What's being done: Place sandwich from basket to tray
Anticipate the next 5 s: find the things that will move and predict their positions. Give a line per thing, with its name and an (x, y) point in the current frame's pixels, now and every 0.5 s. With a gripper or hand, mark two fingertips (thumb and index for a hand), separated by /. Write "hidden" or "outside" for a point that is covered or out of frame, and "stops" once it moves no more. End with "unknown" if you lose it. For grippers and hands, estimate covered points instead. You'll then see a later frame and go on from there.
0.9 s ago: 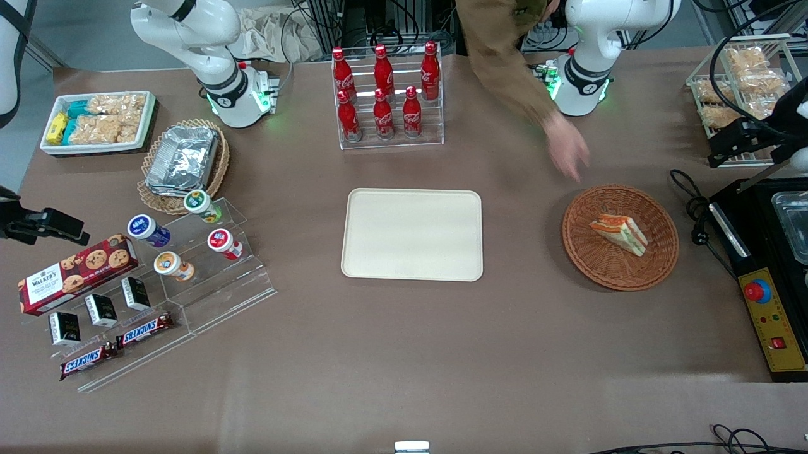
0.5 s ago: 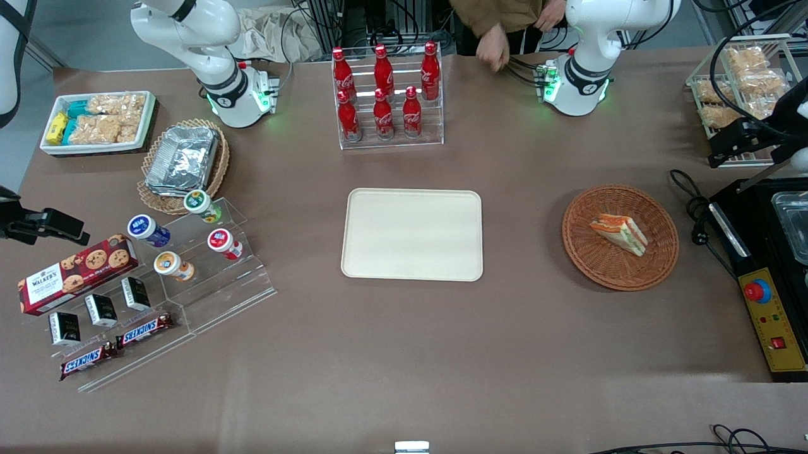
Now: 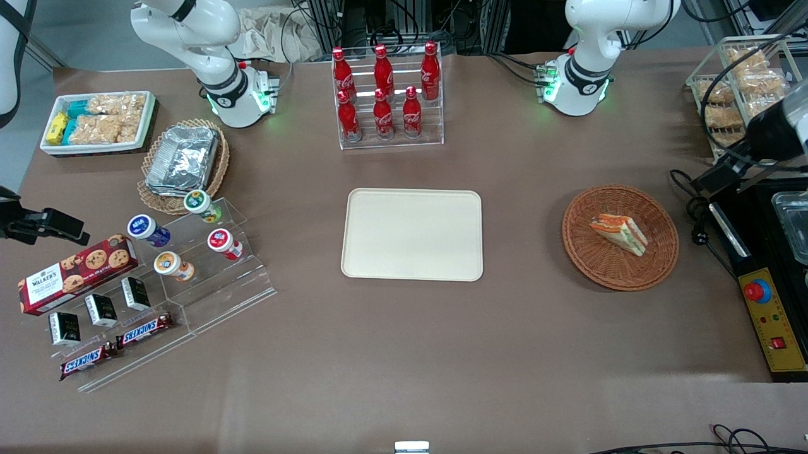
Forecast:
wrapped triangular sandwich: (620, 233) (620, 233) (620, 233) (628, 230) (639, 225) (650, 220) (686, 197) (617, 191) (532, 212) (483, 224) (469, 232)
human hand on the left: outside outside outside outside outside outside outside (473, 11)/(467, 16) (429, 16)/(423, 23) (404, 14)/(397, 22) (438, 8)/(432, 13)
gripper: (696, 187)/(728, 157) (664, 224)/(678, 192) (633, 241)/(644, 213) (620, 246)/(629, 219) (618, 243)/(622, 231) (642, 229)/(645, 221) (686, 199)/(694, 191) (613, 178)/(625, 174) (514, 192)/(525, 190) (469, 208)/(479, 207) (459, 221)/(467, 221)

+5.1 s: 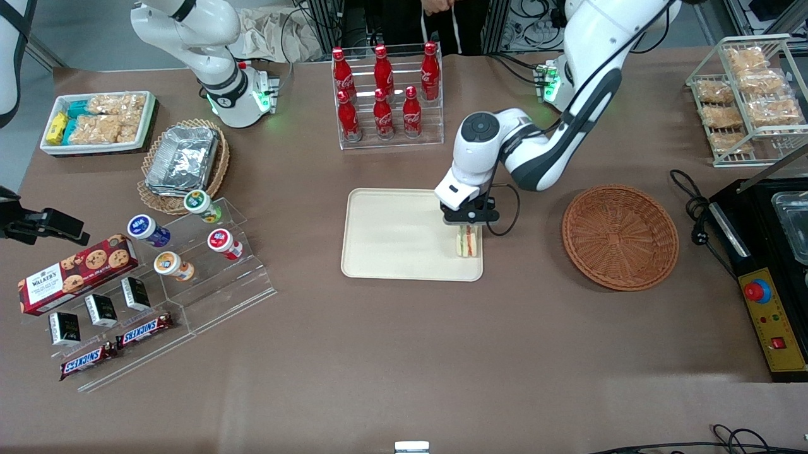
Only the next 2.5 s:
human hand on the left: (448, 6)/(442, 11) (451, 5)/(444, 12) (424, 6)/(417, 13) outside outside outside
gripper: (458, 222)/(466, 222) (453, 225)/(464, 225) (445, 229)/(477, 229) (462, 222)/(498, 209) (569, 174)/(610, 155) (677, 130)/(730, 128)

